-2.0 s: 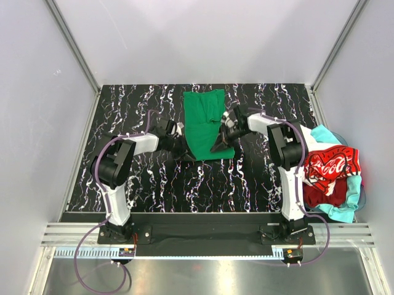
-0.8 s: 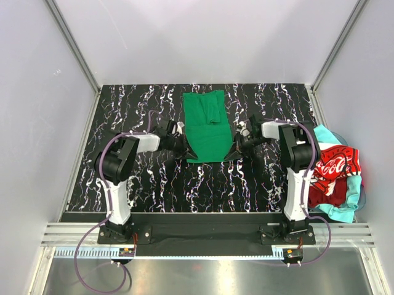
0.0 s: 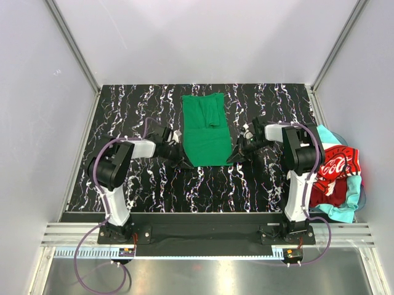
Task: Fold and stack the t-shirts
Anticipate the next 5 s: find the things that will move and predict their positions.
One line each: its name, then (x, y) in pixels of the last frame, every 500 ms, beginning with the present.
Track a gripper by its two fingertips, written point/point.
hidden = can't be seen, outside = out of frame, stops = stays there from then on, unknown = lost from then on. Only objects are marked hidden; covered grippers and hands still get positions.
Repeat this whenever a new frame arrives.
green t-shirt: (207, 131) (207, 131) (207, 131) (207, 131) (207, 131) (207, 131) (207, 142) stops
robot's left gripper: (193, 168)/(193, 168) (182, 167)/(189, 164) (181, 170)/(188, 164) (184, 167)/(189, 161) (186, 166)/(189, 161) (188, 163)/(188, 163) (187, 175)/(187, 175) (184, 184)/(189, 179) (185, 184)/(190, 179) (186, 183)/(189, 179) (187, 181)/(189, 179)
robot's right gripper: (228, 162)/(228, 163) (232, 165)/(241, 170) (230, 161)/(238, 169) (230, 160)/(236, 166) (229, 160)/(234, 164) (230, 163)/(230, 163) (230, 176)/(230, 176) (229, 176)/(235, 181) (228, 179)/(233, 184) (227, 178)/(232, 183) (227, 178)/(230, 181)

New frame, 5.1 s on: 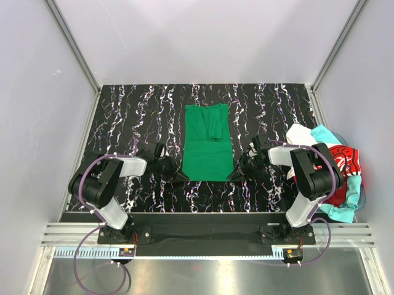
green t-shirt: (207, 144) (206, 150) (205, 169) (204, 160) (204, 151) (204, 143) (202, 133) (198, 129) (198, 129) (194, 140) (182, 155)
robot's left gripper: (188, 179)/(188, 179) (185, 187)/(185, 187) (184, 208)/(184, 208) (181, 184)/(181, 184) (185, 139)/(185, 139) (182, 131)/(182, 131) (180, 117)/(181, 117) (167, 110)/(176, 103) (182, 132)/(191, 127) (170, 133)/(181, 129) (175, 138)/(186, 137)
robot's right gripper: (228, 179)/(230, 181) (230, 186)/(230, 186) (231, 207)/(231, 207) (226, 184)/(226, 184) (223, 140)/(223, 140) (222, 126)/(222, 126) (221, 116)/(223, 118) (225, 111)/(232, 118) (212, 129)/(219, 135) (198, 158)/(204, 163) (211, 145)/(224, 152)

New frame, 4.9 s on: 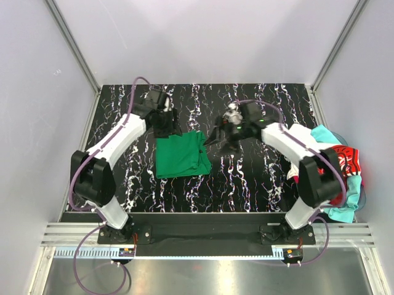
robot's left gripper: (169, 138)/(182, 135) (196, 139)/(206, 139) (189, 147)/(199, 147) (194, 149)/(194, 149) (192, 144)/(192, 144) (194, 144)/(194, 144) (200, 142)/(200, 142) (201, 147)/(201, 147) (201, 147)/(209, 147) (189, 132)/(194, 130) (190, 144)/(192, 142)
robot's right gripper: (204, 146)/(217, 154) (219, 154)/(229, 158) (218, 154)/(228, 159) (216, 156)/(217, 157) (197, 151)/(197, 151) (197, 155)/(197, 155) (197, 155)/(197, 155) (198, 156)/(198, 156) (212, 151)/(214, 153) (214, 140)/(219, 143) (204, 170)/(205, 170)

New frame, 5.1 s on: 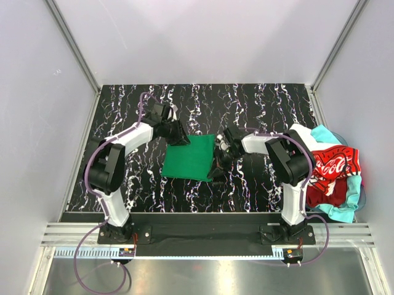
green t-shirt: (189, 158) (192, 156) (196, 151) (208, 153) (207, 152) stops
robot's left gripper: (186, 144)/(190, 143) (164, 157)/(175, 154) (184, 170)/(190, 167) (196, 174)/(206, 170) (181, 161)/(191, 155) (179, 161)/(188, 157) (185, 162)/(185, 162) (174, 165)/(183, 162) (178, 124)/(188, 120) (180, 133)/(186, 131) (182, 135)/(185, 133)
robot's right gripper: (208, 177)/(209, 178) (213, 170)/(214, 170) (216, 148)/(218, 149) (219, 135)/(228, 135) (225, 138)/(237, 139) (226, 139)/(235, 142) (227, 137)/(227, 137) (224, 137)/(229, 139) (223, 129)/(230, 133) (223, 131)/(228, 134) (222, 132)/(226, 134)

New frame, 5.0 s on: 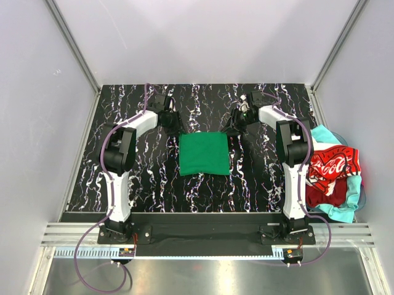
robot's left gripper: (181, 135)/(186, 133) (175, 135)/(185, 132) (167, 159)/(177, 155) (179, 178)/(189, 172) (181, 179)/(188, 174) (185, 175)/(186, 174) (183, 175)/(183, 175) (178, 176)/(186, 173) (193, 170)/(195, 170) (192, 166)/(194, 166) (175, 157)/(177, 156)
robot's right gripper: (222, 132)/(226, 134) (222, 131)/(228, 134) (232, 149)/(242, 154) (230, 169)/(237, 175) (228, 169)/(235, 175) (229, 171)/(232, 174) (233, 172)/(233, 172) (234, 168)/(241, 172) (229, 148)/(239, 152) (221, 133)/(232, 136) (220, 140)/(220, 140)

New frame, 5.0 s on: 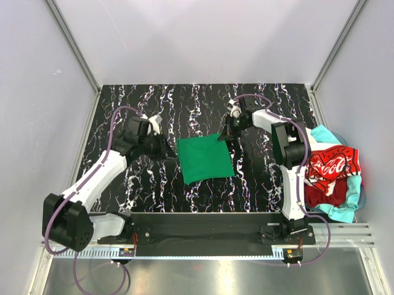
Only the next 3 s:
green t-shirt: (204, 158) (228, 132) (264, 113) (277, 103) (283, 99) stops
robot's left gripper: (174, 157)/(176, 157) (164, 170)/(166, 169) (164, 175)/(166, 175) (165, 180)/(166, 180) (166, 178)/(167, 178) (166, 178)/(167, 178) (170, 169)/(172, 168)
robot's right gripper: (220, 140)/(220, 140) (244, 119)/(244, 119) (286, 98)/(286, 98) (295, 86)/(295, 86) (301, 82)/(301, 82) (297, 86)/(310, 77) (247, 84)/(268, 79)

